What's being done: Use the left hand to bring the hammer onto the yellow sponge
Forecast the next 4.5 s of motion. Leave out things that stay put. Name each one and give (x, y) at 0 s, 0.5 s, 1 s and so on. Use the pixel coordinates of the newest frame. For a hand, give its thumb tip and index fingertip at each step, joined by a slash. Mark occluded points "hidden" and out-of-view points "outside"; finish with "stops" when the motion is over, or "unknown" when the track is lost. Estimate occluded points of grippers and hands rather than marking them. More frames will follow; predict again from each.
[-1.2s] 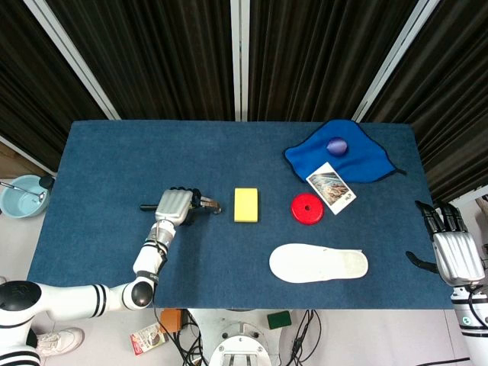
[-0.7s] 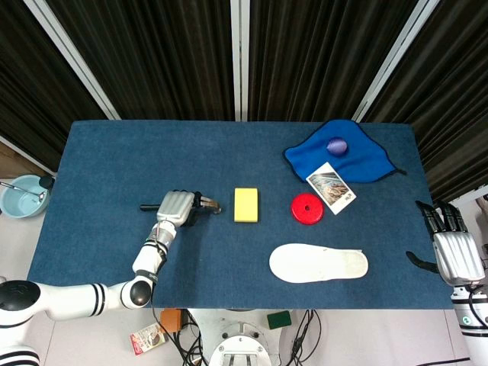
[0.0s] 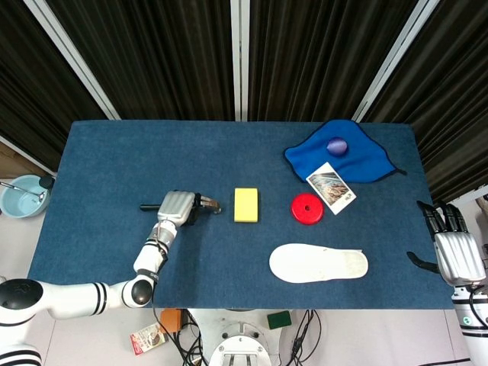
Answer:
black-handled claw hammer: (184, 206) (182, 205) (181, 204) (189, 201) (204, 197) (212, 195) (213, 197) (209, 196) (188, 186) (173, 188)
left robot hand: (191, 212)/(195, 206) (191, 212)/(195, 205) (192, 210)/(195, 203) (201, 208)/(205, 200) (214, 206)/(219, 199) (221, 205)/(226, 197) (223, 205)/(227, 198) (219, 204)/(223, 197) (200, 195)/(204, 186) (186, 195)/(189, 188)

